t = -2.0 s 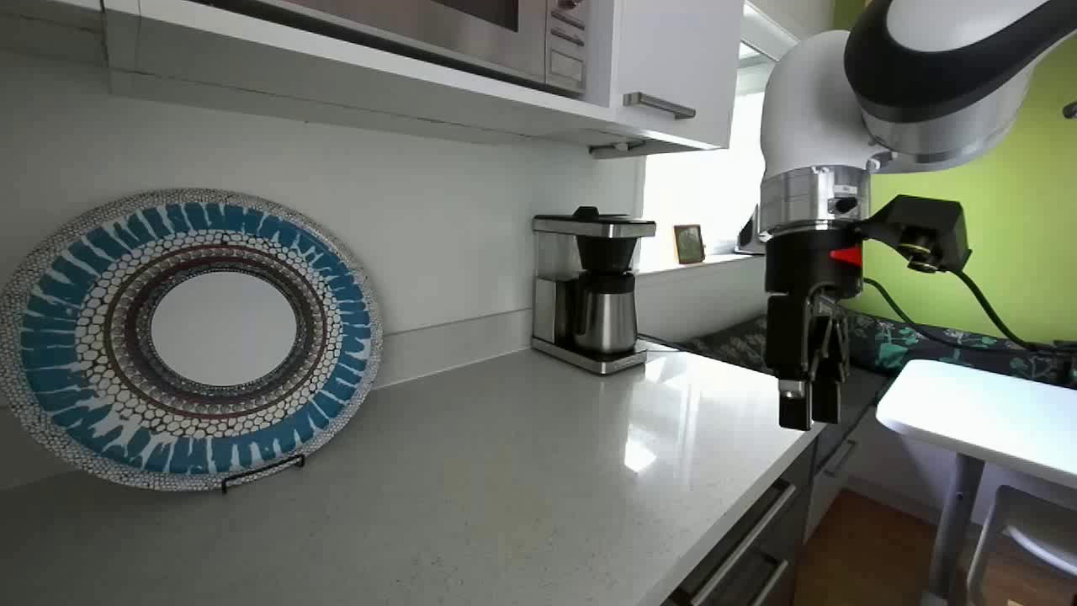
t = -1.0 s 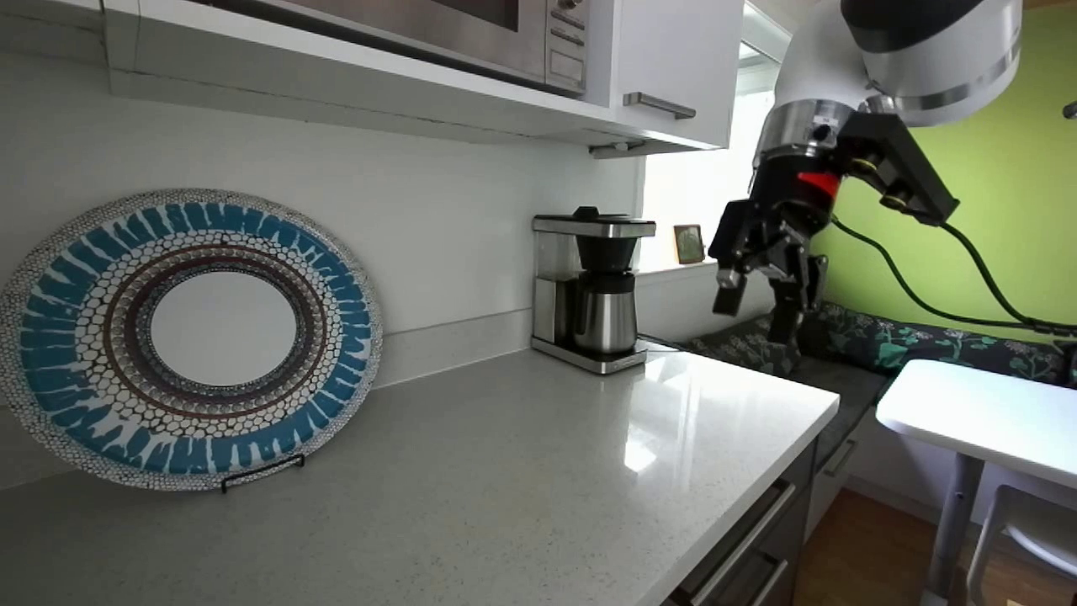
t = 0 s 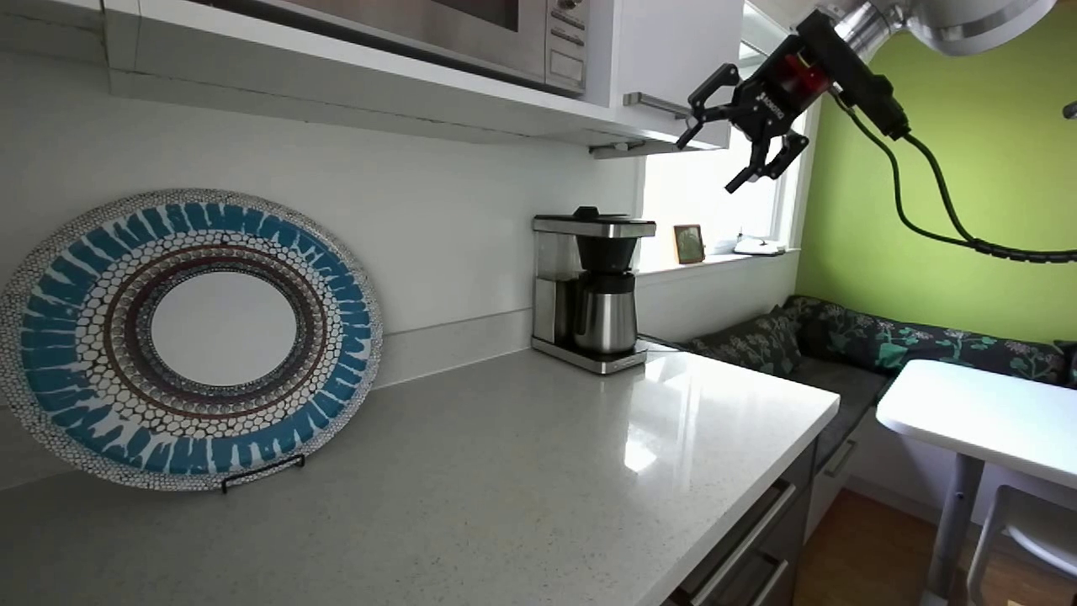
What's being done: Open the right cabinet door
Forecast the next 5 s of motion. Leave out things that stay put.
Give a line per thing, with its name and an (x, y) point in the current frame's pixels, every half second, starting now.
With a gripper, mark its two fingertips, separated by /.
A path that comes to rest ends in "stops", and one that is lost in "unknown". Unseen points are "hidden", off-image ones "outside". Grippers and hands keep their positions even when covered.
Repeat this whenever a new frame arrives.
gripper: (725, 192)/(679, 152) (740, 168)/(695, 127) (749, 157)/(706, 114) (751, 141)/(711, 99) (730, 130)/(693, 87) (709, 124)/(675, 83) (690, 129)/(657, 88) (679, 138)/(646, 100) (672, 142)/(638, 106) (666, 139)/(639, 111) (652, 123)/(644, 115)

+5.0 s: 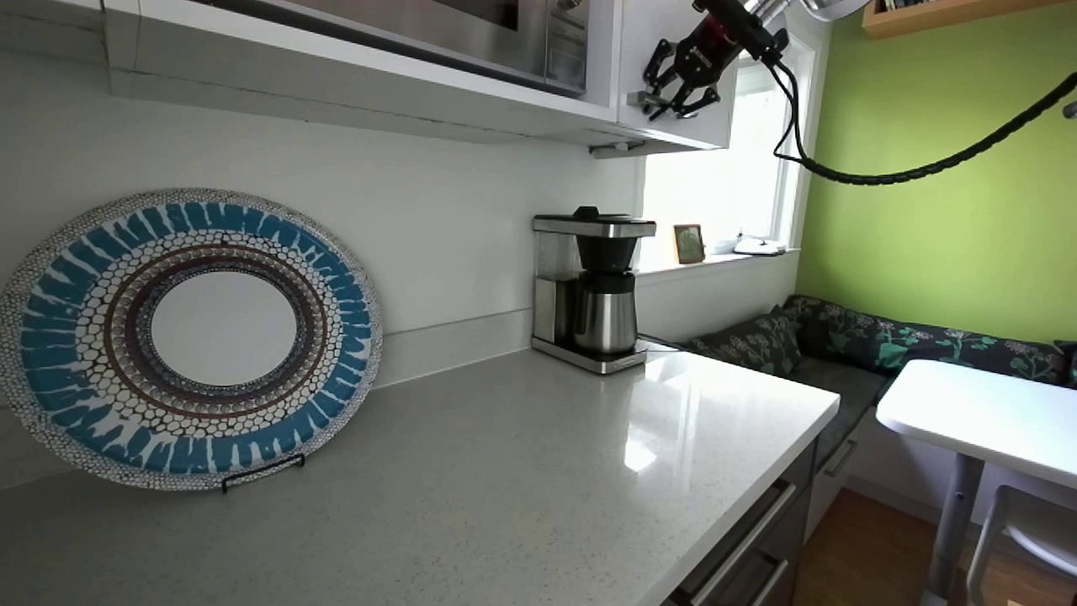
white cabinet door: (680, 64) (683, 66) (702, 66) (723, 66) (741, 66) (748, 66) (771, 65) (798, 64) (817, 64) (827, 64) (831, 64)
gripper: (652, 123)/(644, 115) (659, 120)/(655, 114) (711, 116)/(706, 111) (758, 116)/(753, 110) (753, 116)/(747, 110) (757, 119)/(752, 114) (782, 123)/(777, 118) (811, 125)/(807, 120) (822, 126)/(818, 121) (831, 128)/(828, 122) (834, 128)/(831, 122)

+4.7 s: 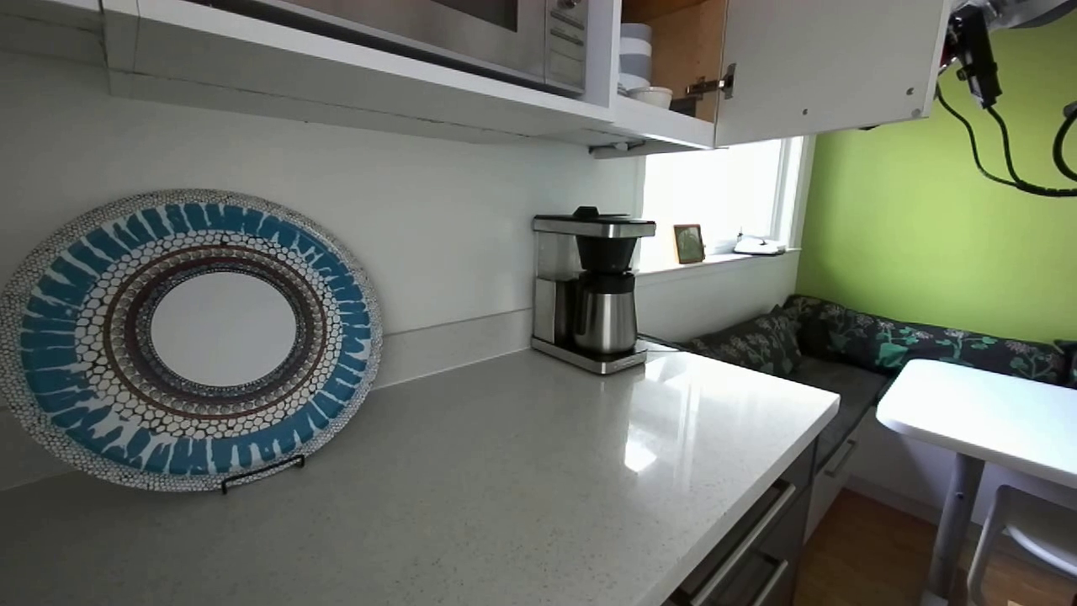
gripper: (832, 128)/(830, 122) (838, 129)/(831, 113) (847, 124)/(832, 85) (859, 118)/(845, 75) (885, 113)/(871, 69) (923, 93)/(906, 48) (976, 83)/(949, 40) (1023, 66)/(993, 19) (1059, 61)/(1030, 13) (1055, 51)/(1024, 8) outside/(1043, 6)

